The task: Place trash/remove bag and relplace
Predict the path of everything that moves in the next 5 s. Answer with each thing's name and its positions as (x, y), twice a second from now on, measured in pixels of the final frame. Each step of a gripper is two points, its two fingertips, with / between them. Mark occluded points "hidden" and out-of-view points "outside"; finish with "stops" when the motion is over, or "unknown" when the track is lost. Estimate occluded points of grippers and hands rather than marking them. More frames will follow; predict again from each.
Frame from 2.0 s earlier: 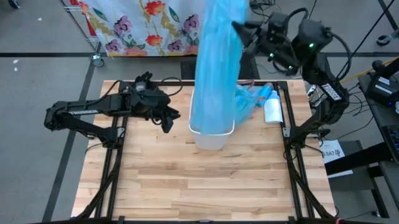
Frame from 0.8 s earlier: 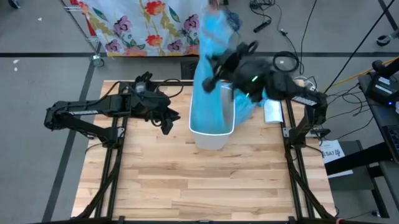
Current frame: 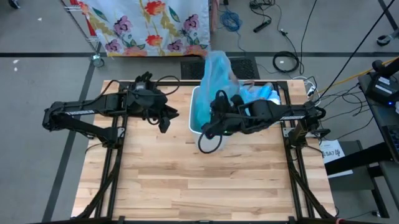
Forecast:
translucent blue trash bag: (214, 92) (209, 99) (211, 101) (215, 102) (218, 105) (218, 105) (218, 105) (218, 105) (218, 103) (217, 102) (215, 101)
robot's left gripper: (177, 111)/(179, 114) (177, 115)/(178, 118) (176, 116)/(177, 120) (177, 117)/(178, 120) (179, 117)/(180, 121) (187, 107)/(186, 110) (204, 105)/(204, 109) (214, 104)/(215, 108) (216, 103)/(218, 107) (215, 105)/(217, 108) (212, 107)/(214, 110)
robot's right gripper: (210, 110)/(210, 110) (205, 123)/(205, 122) (203, 135)/(209, 131) (206, 141)/(213, 136) (225, 137)/(230, 132) (245, 117)/(250, 111) (248, 94)/(253, 89) (240, 92)/(244, 87) (229, 89)/(234, 84) (229, 82)/(234, 79) (227, 87)/(230, 85)

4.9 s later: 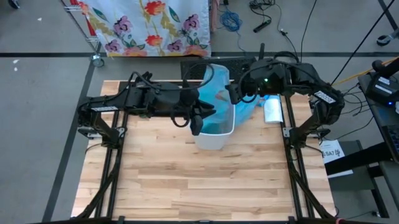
robot's left gripper: (214, 106)/(216, 110) (198, 93)/(198, 93) (196, 91)/(198, 95) (201, 90)/(203, 95) (192, 81)/(192, 81) (186, 84)/(186, 84) (191, 79)/(192, 80) (194, 86)/(196, 90) (199, 94)/(201, 97) (194, 88)/(197, 92) (196, 91)/(196, 91)
robot's right gripper: (226, 86)/(230, 84) (230, 86)/(230, 86) (229, 84)/(229, 84) (229, 84)/(229, 84) (242, 86)/(242, 86) (243, 90)/(243, 90) (229, 90)/(229, 90) (223, 90)/(223, 90) stops

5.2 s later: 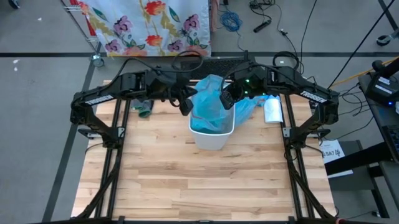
robot's left gripper: (196, 91)/(196, 91) (187, 84)/(187, 84) (188, 88)/(188, 88) (184, 94)/(184, 94) (181, 83)/(181, 83) (188, 78)/(189, 79) (187, 77)/(189, 81) (193, 84)/(194, 88) (190, 81)/(190, 81) (184, 84)/(184, 84) (195, 80)/(195, 80)
robot's right gripper: (221, 92)/(221, 92) (233, 88)/(233, 88) (238, 91)/(238, 91) (234, 101)/(234, 101) (236, 92)/(236, 92) (234, 87)/(236, 86) (234, 85)/(237, 84) (234, 86)/(237, 85) (233, 89)/(236, 88) stops

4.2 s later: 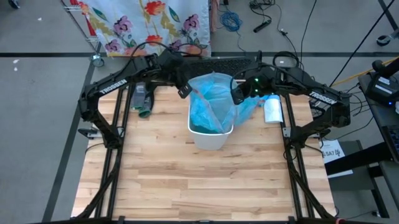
robot's left gripper: (187, 81)/(187, 81) (184, 79)/(184, 79) (201, 84)/(201, 84) (207, 86)/(207, 86) (195, 86)/(195, 86) (192, 86)/(192, 86) (192, 85)/(192, 85) (188, 89)/(188, 89) (185, 87)/(185, 87) (180, 93)/(180, 93) (185, 110)/(185, 110)
robot's right gripper: (233, 90)/(237, 88) (238, 93)/(241, 91) (232, 88)/(235, 86) (233, 87)/(233, 87) (231, 85)/(231, 85) (232, 91)/(232, 91) (233, 92)/(233, 92) (233, 92)/(233, 92) (233, 91)/(233, 91) (233, 95)/(233, 95) (239, 102)/(239, 102)

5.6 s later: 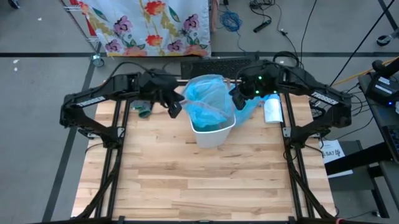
translucent blue trash bag: (208, 100) (208, 100) (207, 101) (207, 103) (207, 105) (212, 107) (219, 109) stops
white plastic bin: (211, 114) (211, 114) (211, 114) (211, 114) (212, 114) (214, 116) (219, 118) stops
robot's left gripper: (183, 98)/(183, 98) (187, 99)/(187, 99) (187, 101)/(187, 101) (188, 106)/(188, 106) (188, 114)/(188, 114) (184, 134)/(184, 134) (183, 138)/(183, 138) (186, 136)/(186, 136) (197, 134)/(197, 134) (201, 128)/(201, 128) (200, 125)/(200, 125)
robot's right gripper: (230, 92)/(230, 92) (224, 103)/(225, 102) (218, 114)/(220, 109) (213, 121)/(213, 121) (206, 144)/(206, 144) (203, 153)/(203, 153) (199, 146)/(199, 146) (199, 149)/(201, 144) (216, 138)/(217, 132) (227, 138)/(227, 132) (229, 135)/(227, 128)

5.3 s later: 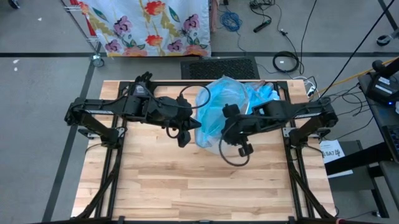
translucent blue trash bag: (220, 110) (220, 111) (222, 115) (224, 118) (226, 123) (226, 127) stops
robot's left gripper: (200, 125)/(200, 125) (198, 126)/(198, 126) (194, 127)/(194, 127) (193, 128)/(193, 128) (190, 127)/(190, 127) (190, 132)/(190, 132) (186, 129)/(186, 129) (189, 128)/(189, 128) (203, 124)/(203, 124) (220, 127)/(220, 127) (236, 110)/(236, 110)
robot's right gripper: (226, 137)/(224, 131) (223, 129)/(223, 129) (226, 135)/(226, 135) (232, 147)/(232, 147) (233, 156)/(233, 156) (231, 159)/(231, 159) (225, 163)/(226, 159) (232, 156)/(233, 152) (246, 138)/(247, 138) (248, 129)/(248, 129) (247, 116)/(247, 116)

